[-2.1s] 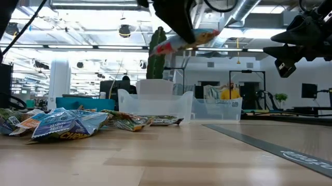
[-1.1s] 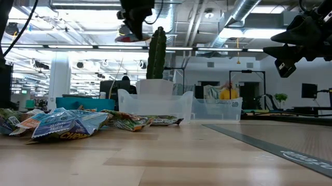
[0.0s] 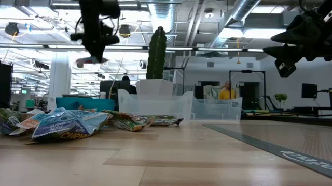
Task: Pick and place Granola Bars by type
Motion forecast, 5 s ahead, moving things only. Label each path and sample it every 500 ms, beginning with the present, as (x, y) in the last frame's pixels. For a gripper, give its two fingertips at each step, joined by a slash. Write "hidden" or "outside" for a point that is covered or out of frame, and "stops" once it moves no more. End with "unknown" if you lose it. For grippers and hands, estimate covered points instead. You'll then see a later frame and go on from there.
red and white granola bar: (92, 60) (79, 81) (73, 94) (73, 97) stops
blue and green granola bar: (13, 121) (13, 121) (13, 121) (13, 121) (13, 121) (13, 121) (13, 121) (13, 121) (13, 121) (14, 121) (19, 117)
robot's left gripper: (97, 62)/(99, 62) (82, 84)/(85, 84) (78, 87)/(84, 87) (79, 86)/(88, 86) (105, 70)/(111, 68) (94, 57)/(89, 53) (54, 43)/(31, 38) (24, 52)/outside (33, 92)/outside (40, 113)/(13, 119) (36, 121)/(20, 125)

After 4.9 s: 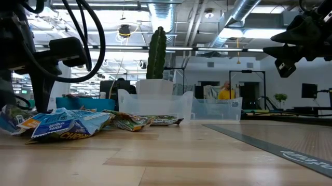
blue and green granola bar: (17, 120) (26, 103) (42, 60) (96, 29) (143, 35) (161, 64) (161, 86) (157, 106) (155, 114) stops
robot's left gripper: (39, 118)/(18, 123) (29, 113)/(27, 113) (39, 68)/(39, 68) (100, 25)/(100, 25) (147, 36)/(147, 36) (166, 63)/(166, 63) (160, 93)/(160, 93) (157, 99)/(157, 99) (155, 92)/(155, 92) (155, 50)/(155, 48) (148, 38)/(148, 33)

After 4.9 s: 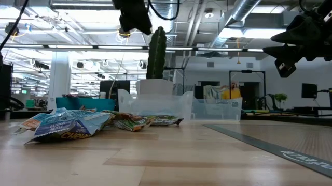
purple and brown Chewy bar: (155, 120) (155, 120) (155, 120) (155, 120) (154, 118) (152, 112) (149, 106) (149, 93) (148, 79) (156, 103) (160, 116)
robot's left gripper: (149, 34)/(150, 30) (148, 65)/(148, 60) (154, 100)/(157, 99) (150, 116)/(154, 116) (147, 122)/(150, 123) (147, 124)/(149, 125) (151, 112)/(152, 112) (157, 78)/(158, 77) (152, 79)/(153, 79) (150, 80)/(151, 80) (138, 69)/(139, 67)

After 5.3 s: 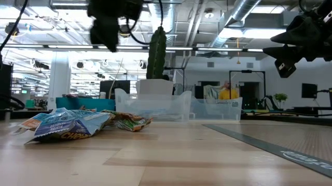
blue oatmeal raisin Chewy bar: (71, 126) (71, 126) (71, 126) (71, 126) (70, 126) (71, 126) (74, 121) (115, 80) (147, 46) (150, 60) (148, 75)
blue and orange Clif bar: (57, 123) (57, 123) (57, 123) (57, 123) (54, 123) (50, 123) stops
robot's left gripper: (114, 51)/(115, 45) (67, 49)/(69, 44) (89, 77)/(100, 73) (84, 100)/(109, 92) (71, 125)/(98, 122) (74, 130)/(90, 128) (83, 129)/(87, 128) (124, 88)/(127, 86) (150, 52)/(152, 51) (149, 65)/(150, 64) (141, 79)/(141, 79)

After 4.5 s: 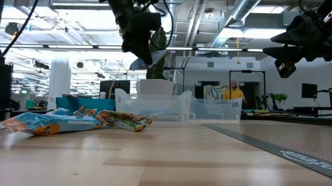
blue oatmeal raisin Chewy bar: (150, 60) (148, 75) (148, 99) (149, 111) stops
light blue and tan granola bar: (62, 117) (62, 117) (62, 117) (62, 117) (62, 117) (62, 117) (62, 117) (62, 117) (61, 117) (57, 117) (59, 111)
robot's left gripper: (149, 65)/(150, 64) (141, 79)/(141, 79) (144, 80)/(144, 80) (146, 64)/(147, 62) (98, 66)/(97, 62) (62, 80)/(65, 75) (52, 95)/(64, 84) (53, 118)/(73, 107) (52, 129)/(68, 122) (52, 129)/(58, 126) (58, 118)/(64, 114)

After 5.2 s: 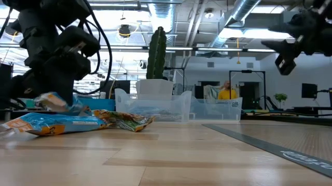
light blue and tan granola bar: (62, 104) (89, 70) (131, 41) (147, 22) (165, 9) (179, 7) (180, 7) (182, 10) (182, 18) (186, 39) (197, 71)
robot's left gripper: (63, 109)/(68, 105) (93, 77)/(97, 72) (131, 46)/(133, 40) (147, 15)/(149, 8) (169, 14)/(170, 9) (179, 14)/(180, 9) (180, 15)/(181, 11) (181, 14)/(182, 10) (178, 24)/(182, 11) (177, 27)/(182, 7) (176, 27)/(180, 7)
robot's right gripper: (267, 33)/(262, 43) (264, 19)/(260, 31) (253, 24)/(251, 36) (222, 15)/(222, 27) (194, 10)/(195, 29) (178, 3)/(178, 22) (177, 6)/(178, 23) (178, 10)/(178, 18) (178, 12)/(178, 19) (183, 42)/(184, 47) (200, 69)/(202, 72)

